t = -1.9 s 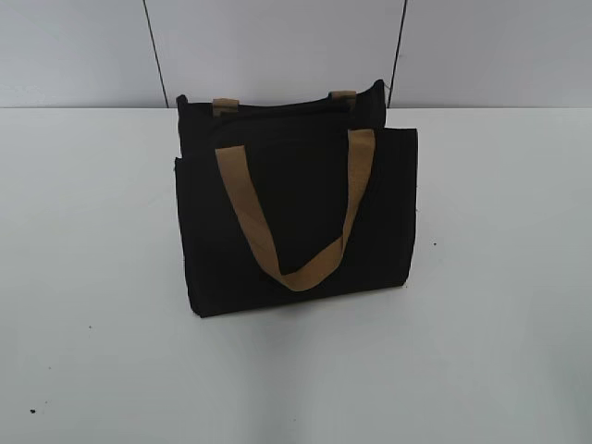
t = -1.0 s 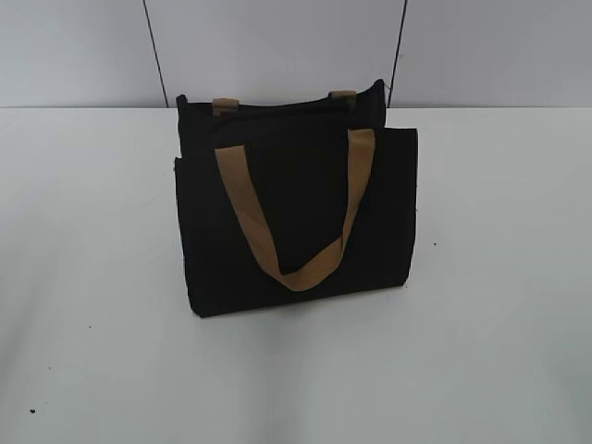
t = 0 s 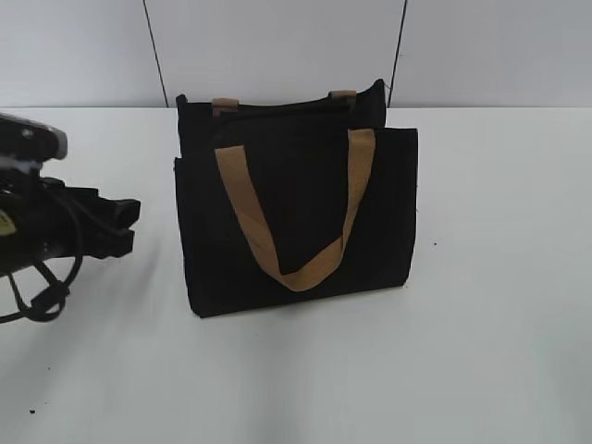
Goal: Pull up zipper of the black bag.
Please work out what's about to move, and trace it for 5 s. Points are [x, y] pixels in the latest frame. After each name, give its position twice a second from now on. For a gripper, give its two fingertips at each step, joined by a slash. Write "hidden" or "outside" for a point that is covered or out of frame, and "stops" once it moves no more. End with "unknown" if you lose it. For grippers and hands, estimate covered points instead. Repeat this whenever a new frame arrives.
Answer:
silver zipper pull with ring: hidden hidden hidden hidden hidden [153, 99] [181, 125] [188, 118] stops
robot's left gripper: [101, 196]/[137, 206] [154, 211]/[185, 226] [185, 214]/[211, 230] [204, 215]/[221, 227] [209, 219]/[209, 219] [163, 128]/[163, 128] [144, 98]/[144, 98] [156, 83]/[156, 83] [158, 72]/[158, 72] stops
robot's right gripper: outside outside outside outside outside outside outside outside [538, 219]/[563, 196] [305, 170]/[328, 150] [256, 179]/[279, 164]

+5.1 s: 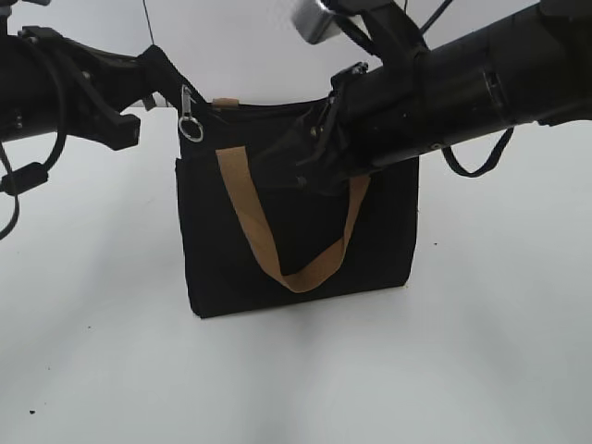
silver zipper pull with ring: [190, 117] [190, 117] [190, 117] [190, 112] [190, 113] [190, 114] [190, 114] [187, 114] [199, 109] [224, 102] [248, 105]
robot's left gripper: [160, 73]/[160, 73] [160, 73]/[160, 73] [160, 73]/[160, 73] [162, 69]/[162, 69] [162, 69]/[162, 69] [162, 69]/[162, 69] [162, 69]/[162, 69] [144, 96]/[144, 96] [135, 107]/[135, 107] [130, 113]/[130, 113] [112, 134]/[112, 134]
robot's right gripper: [247, 175]/[270, 157] [202, 126]/[225, 98] [193, 149]/[213, 130] [181, 134]/[201, 119] [188, 144]/[199, 135] [194, 141]/[199, 136] [193, 131]/[194, 131] [191, 126]/[191, 126] [211, 118]/[211, 118] [247, 104]/[247, 104] [267, 115]/[267, 115]

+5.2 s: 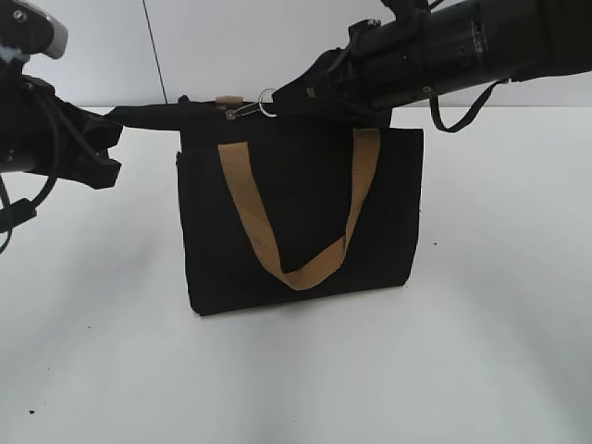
silver zipper pull with ring: [255, 106] [308, 97] [364, 85] [358, 103] [353, 117] stops
robot's left gripper: [114, 133]/[114, 133] [113, 134]/[113, 134] [110, 136]/[110, 136] [110, 129]/[119, 133] [56, 137]/[100, 143] outside outside stops
robot's right gripper: [276, 106]/[276, 106] [333, 86]/[333, 86] [373, 85]/[373, 85] [340, 97]/[349, 95] [333, 97]/[373, 96] [397, 199]/[442, 199] [542, 175]/outside outside stops

